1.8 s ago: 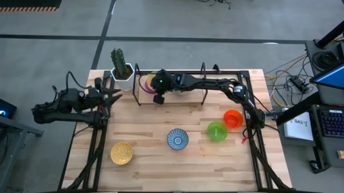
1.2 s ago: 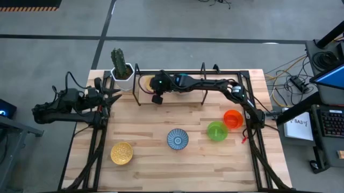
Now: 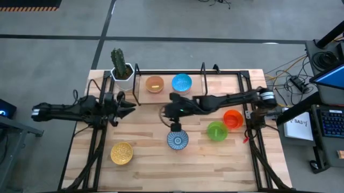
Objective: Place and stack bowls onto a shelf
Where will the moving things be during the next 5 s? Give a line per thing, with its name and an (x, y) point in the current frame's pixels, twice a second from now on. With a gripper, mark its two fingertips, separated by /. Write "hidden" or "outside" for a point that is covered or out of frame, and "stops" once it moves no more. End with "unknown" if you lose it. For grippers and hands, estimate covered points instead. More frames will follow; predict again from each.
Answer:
blue striped bowl: (177, 139) (177, 139) (177, 139) (177, 139) (178, 139) (179, 139) (179, 119) (183, 86) (185, 81) stops
robot's left gripper: (136, 106)/(136, 109) (144, 115)/(143, 118) (155, 127)/(155, 130) (162, 128)/(162, 132) (164, 127)/(164, 131) (164, 121)/(164, 125) (157, 112)/(157, 116) stops
robot's right gripper: (163, 115)/(163, 113) (174, 119)/(174, 117) (178, 123)/(178, 121) (181, 131)/(181, 125) (180, 135)/(181, 130) (180, 132)/(180, 131) (177, 108)/(177, 108) (188, 73)/(188, 73) (190, 76)/(190, 76) (189, 77)/(189, 76) (185, 74)/(187, 73)

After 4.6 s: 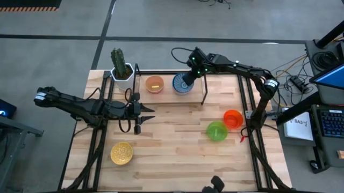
robot's left gripper: (155, 112)/(155, 116) (155, 112)/(155, 116) (155, 112)/(155, 116) (155, 112)/(155, 116) (154, 112)/(155, 116) (149, 120)/(150, 123) stops
robot's right gripper: (188, 76)/(189, 75) (185, 74)/(187, 73) (183, 73)/(183, 73) (184, 74)/(184, 74) (184, 72)/(186, 71) (191, 95)/(192, 93) (195, 123)/(197, 120) (204, 135)/(206, 132) (207, 135)/(209, 132) (210, 136)/(212, 133) (210, 139)/(212, 136)

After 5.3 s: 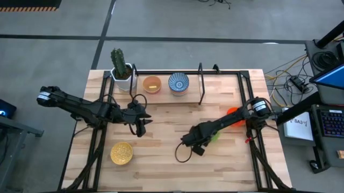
translucent green bowl: (211, 135) (185, 111) (159, 82) (153, 79) (152, 81) stops
robot's left gripper: (152, 117)/(153, 121) (152, 114)/(152, 118) (140, 97)/(141, 101) (130, 89)/(132, 93) (131, 90)/(133, 93) (133, 91)/(135, 94) (144, 115)/(144, 118) (140, 141)/(142, 144) (132, 154)/(135, 157) (126, 160)/(131, 163) (132, 165)/(133, 166)
robot's right gripper: (205, 141)/(205, 141) (177, 131)/(177, 131) (158, 93)/(158, 93) (154, 86)/(154, 86) (154, 88)/(154, 88) (154, 89)/(154, 86) (161, 103)/(161, 101) (177, 132)/(176, 130) (187, 135)/(186, 132) stops

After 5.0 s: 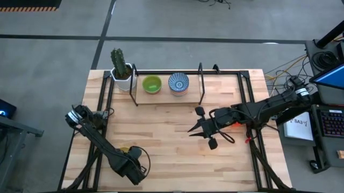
yellow patterned bowl: (124, 157) (136, 152) (152, 133) (170, 103) (177, 78) stops
robot's left gripper: (132, 165)/(133, 166) (137, 169)/(137, 170) (154, 151)/(154, 151) (170, 116)/(170, 116) (175, 90)/(175, 90) (178, 88)/(178, 88) (178, 85)/(178, 89) (173, 95)/(174, 100) (167, 121)/(167, 126) (163, 120)/(163, 125) (163, 117)/(163, 123)
robot's right gripper: (189, 135)/(188, 133) (195, 132)/(194, 129) (198, 134)/(196, 132) (199, 134)/(198, 132) (199, 135)/(198, 132) (199, 135)/(198, 132) (199, 134)/(198, 132) (197, 129)/(197, 127) (194, 124)/(193, 122) (206, 121)/(208, 119) (227, 117)/(231, 115)

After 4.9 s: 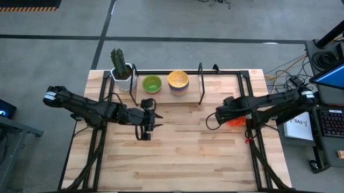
translucent orange bowl: (235, 117) (235, 117) (233, 119) (211, 121) (168, 108) (160, 93) (151, 77) (151, 80) (152, 83) stops
robot's left gripper: (164, 118)/(163, 124) (163, 117)/(163, 122) (159, 119)/(159, 124) (151, 116)/(152, 121) (142, 108)/(143, 113) (131, 102)/(132, 107) (125, 98)/(126, 103) (125, 98)/(126, 103) (126, 98)/(127, 103) (130, 106)/(132, 110) (131, 106)/(132, 110)
robot's right gripper: (226, 116)/(230, 115) (226, 118)/(229, 116) (226, 120)/(227, 119) (205, 133)/(205, 133) (165, 113)/(165, 113) (152, 89)/(152, 89) (152, 87)/(152, 87) (151, 90)/(151, 88) (151, 92)/(152, 89) (158, 106)/(158, 104) (181, 108)/(181, 107)

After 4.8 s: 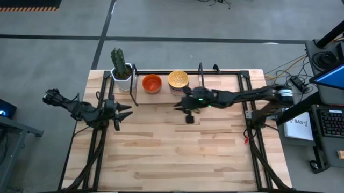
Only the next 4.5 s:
robot's left gripper: (132, 108)/(133, 112) (129, 103)/(130, 107) (129, 103)/(130, 106) (130, 101)/(131, 104) (133, 104)/(134, 107) (131, 101)/(133, 103) stops
robot's right gripper: (173, 108)/(173, 106) (196, 107)/(196, 106) (209, 108)/(209, 107) (214, 109)/(214, 107) (219, 112)/(219, 110) (218, 115)/(217, 113) (216, 118)/(216, 116) stops

